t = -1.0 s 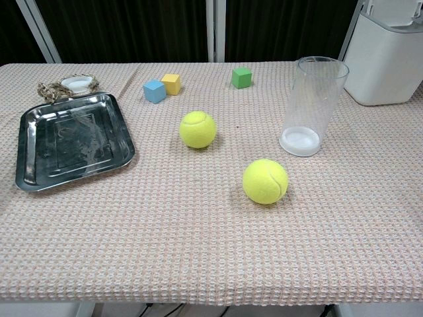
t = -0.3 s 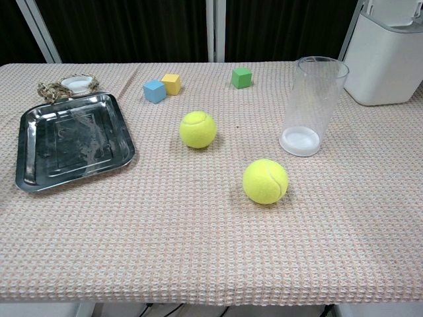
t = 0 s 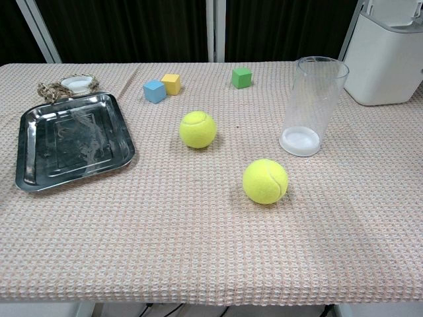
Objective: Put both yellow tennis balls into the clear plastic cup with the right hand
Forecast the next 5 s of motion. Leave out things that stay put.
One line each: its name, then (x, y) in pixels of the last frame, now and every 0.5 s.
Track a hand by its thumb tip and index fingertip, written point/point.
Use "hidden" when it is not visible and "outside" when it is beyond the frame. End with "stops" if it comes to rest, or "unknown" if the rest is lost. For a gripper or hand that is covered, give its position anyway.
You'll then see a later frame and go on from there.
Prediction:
yellow tennis ball: (265, 182) (265, 182) (265, 182) (265, 180) (273, 96) (338, 15) (311, 61) (301, 125) (303, 128) (304, 129) hidden
clear plastic cup: (313, 106) (313, 106) (313, 106) (313, 106) (313, 106) (313, 106) (305, 102) (307, 102) (311, 104) stops
right robot hand: outside (345, 210)/(280, 129) (301, 211)/(242, 145) (280, 200)/(243, 163) (283, 118)/(251, 78) (342, 34)/(319, 0) (334, 62)/(301, 0) (304, 45)/(274, 0) (217, 86)/(180, 5) (211, 132)/(166, 73) (211, 148)/(176, 101)

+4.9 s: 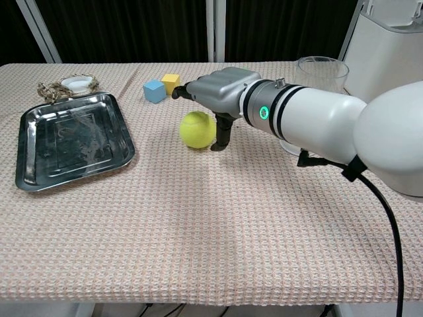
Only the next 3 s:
yellow tennis ball: (198, 129) (198, 133) (216, 41) (279, 9) (320, 25) (323, 51) (316, 98)
right robot hand: (212, 149)/(174, 96) (208, 147)/(186, 119) (226, 55)/(201, 34) (289, 24)/(264, 0) (330, 42)/(310, 6) (337, 57)/(318, 10) (342, 55)/(316, 0)

